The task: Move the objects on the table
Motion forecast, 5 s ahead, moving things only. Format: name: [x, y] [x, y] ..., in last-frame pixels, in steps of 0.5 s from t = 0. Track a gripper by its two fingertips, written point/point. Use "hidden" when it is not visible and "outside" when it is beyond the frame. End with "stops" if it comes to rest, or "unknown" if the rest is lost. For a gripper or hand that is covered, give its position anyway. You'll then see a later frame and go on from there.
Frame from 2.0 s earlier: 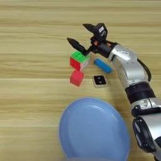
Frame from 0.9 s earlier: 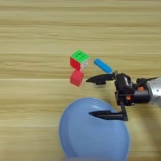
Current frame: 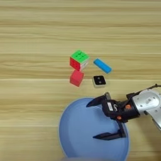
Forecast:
light blue plate: [95, 133] [92, 128] [89, 118] [89, 112] stops
black two-finger gripper: [93, 137]/[86, 107] [88, 128]/[84, 98] [84, 113]/[84, 87] [84, 107]/[85, 81] [81, 75]/[90, 52] [80, 54]/[96, 41] [75, 57]/[92, 46] [86, 52]/[105, 45] [96, 58]/[114, 51] [98, 67]/[112, 60] [100, 71]/[108, 65]

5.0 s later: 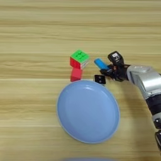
blue rectangular block: [102, 66] [102, 65] [100, 58] [87, 60] [82, 87] [84, 95] stops
black two-finger gripper: [100, 71]/[108, 65] [102, 70]/[107, 65] [100, 64]/[105, 58] [89, 67]/[93, 58] [86, 93]/[86, 84] [88, 100]/[89, 91] [84, 86]/[87, 73] [79, 48]/[90, 34] [76, 52]/[89, 40] [74, 56]/[89, 45] [73, 62]/[87, 51]

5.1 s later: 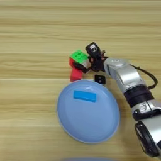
light blue plate: [88, 112] [90, 119] stops
blue rectangular block: [85, 96] [86, 101] stops
Rubik's cube: [79, 61] [79, 60] [76, 56] [67, 70] [75, 106] [81, 114] [80, 115] [79, 116] stops
red cube: [76, 75] [77, 80] stops
black two-finger gripper: [73, 64]/[87, 52] [75, 68]/[86, 58] [73, 66]/[83, 54] [66, 83]/[72, 64] [78, 118]/[79, 91] [84, 122]/[85, 97] [79, 104]/[83, 82] [74, 87]/[82, 67] [70, 74]/[80, 56] [69, 79]/[79, 62] [69, 81]/[78, 67]

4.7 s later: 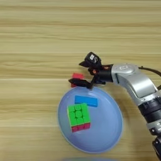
red cube: [77, 80] [77, 80] [77, 80] [76, 74] [86, 85] [98, 103] [104, 113] stops
black two-finger gripper: [68, 80]/[79, 64] [70, 82]/[78, 69] [72, 82]/[78, 71] [71, 76]/[77, 65] [82, 90]/[84, 76] [94, 109]/[93, 94] [99, 118]/[97, 100] [93, 115]/[92, 89] [86, 123]/[83, 92] [85, 123]/[81, 91] [74, 66]/[86, 45]

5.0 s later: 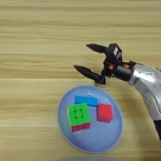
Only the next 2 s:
black two-finger gripper: [74, 66]/[86, 45] [99, 50]/[121, 40] [119, 38]/[148, 36] [116, 40]/[145, 38] [116, 41]/[145, 40]

